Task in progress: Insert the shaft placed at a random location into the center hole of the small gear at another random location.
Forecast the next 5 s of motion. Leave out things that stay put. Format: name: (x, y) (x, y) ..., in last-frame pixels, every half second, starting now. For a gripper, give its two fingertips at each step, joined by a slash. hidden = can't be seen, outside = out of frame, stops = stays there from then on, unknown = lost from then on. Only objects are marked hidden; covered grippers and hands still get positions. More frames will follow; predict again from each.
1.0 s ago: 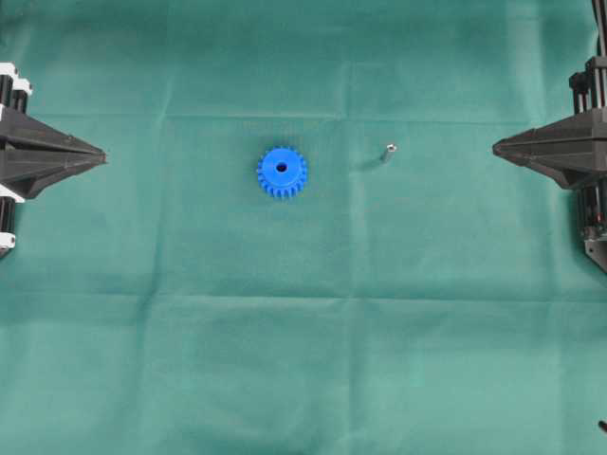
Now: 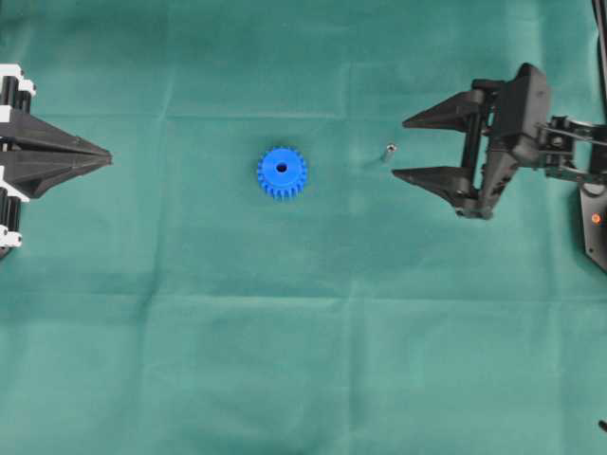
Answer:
small metal shaft: (389, 153) (389, 153) (388, 151) (386, 146) (381, 135) (340, 138) (294, 148) (280, 154) (281, 159) (282, 162) (282, 165)
robot's right gripper: (391, 172)/(400, 119) (378, 165)/(392, 118) (381, 146)/(384, 139) (379, 143)/(382, 135) (383, 131)/(385, 123) (327, 136)/(329, 128) (276, 149)/(277, 141) (267, 151)/(269, 143) (269, 159)/(270, 151) (270, 164)/(271, 156) (270, 167)/(272, 159)

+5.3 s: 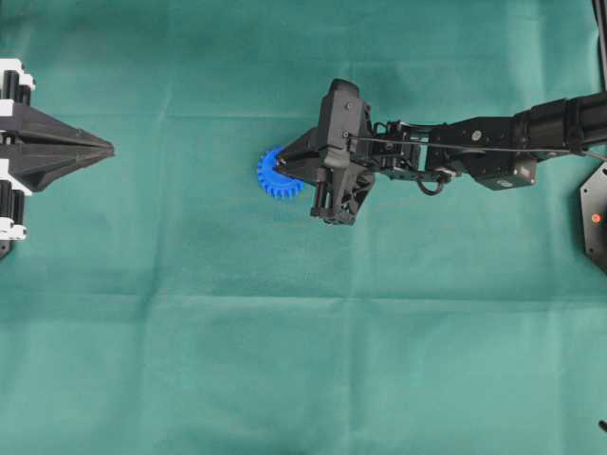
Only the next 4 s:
robot's right gripper: (270, 167)/(272, 159) (268, 184)/(275, 143) (263, 175)/(271, 128) (284, 172)/(292, 124) (348, 171)/(355, 121) (393, 171)/(400, 119) stops

